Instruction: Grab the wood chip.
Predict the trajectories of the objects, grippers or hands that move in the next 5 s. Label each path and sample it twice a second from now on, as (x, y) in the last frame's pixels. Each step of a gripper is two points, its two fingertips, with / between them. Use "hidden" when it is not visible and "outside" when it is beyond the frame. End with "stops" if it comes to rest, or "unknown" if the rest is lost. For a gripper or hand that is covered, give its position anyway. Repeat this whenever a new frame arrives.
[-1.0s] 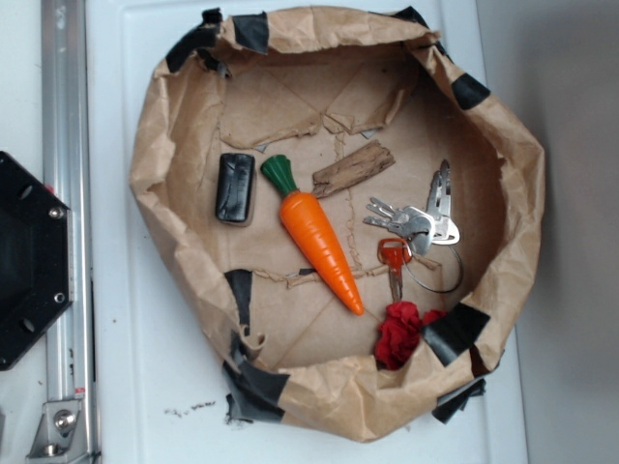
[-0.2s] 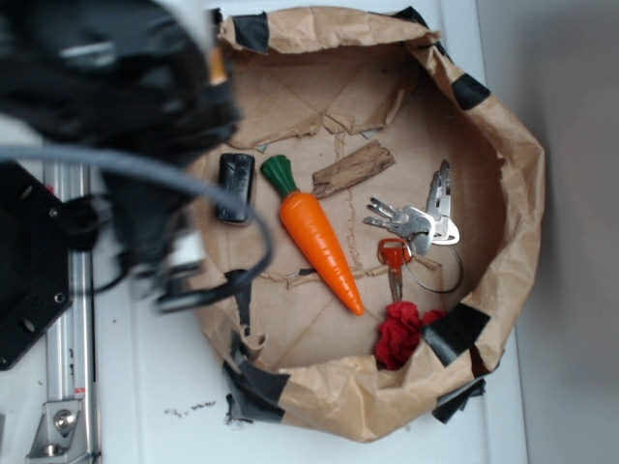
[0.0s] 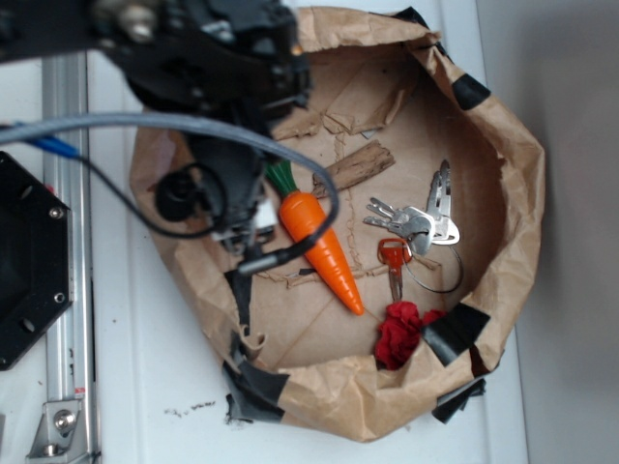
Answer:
brown wood chip: (353, 169) hidden hidden (395, 157) (422, 160) (423, 160) (423, 160) (423, 160) hidden hidden hidden
orange toy carrot: (311, 233) (304, 236) (297, 239) (293, 239) (290, 240) (291, 239) (301, 238) (290, 239) stops
black robot gripper: (250, 213)/(237, 121) (292, 208)/(276, 128) (334, 203)/(314, 135) (347, 191)/(322, 131) (366, 188)/(339, 130) (358, 190)/(333, 133) (334, 184)/(305, 121) (386, 183)/(350, 122) (418, 188)/(382, 130) (425, 191)/(388, 130) (429, 187)/(397, 130)

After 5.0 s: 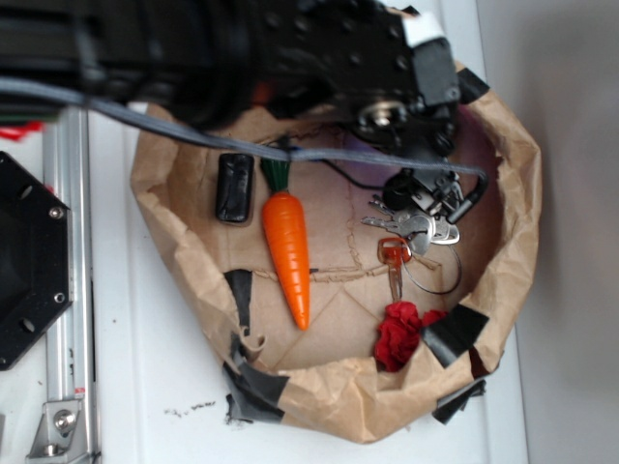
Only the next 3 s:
brown wood chip: hidden hidden hidden (408, 176) (406, 178) (380, 179) (327, 191)
keys on a ring: (418, 231) (418, 231) (417, 231) (417, 231) (418, 231) (412, 232) (380, 235)
black robot gripper: (429, 187)/(397, 130) (434, 192)/(401, 139) (432, 193)/(405, 143) (434, 189)/(415, 151) (432, 188)/(418, 158) (406, 193)/(394, 160) (353, 206)/(343, 172)

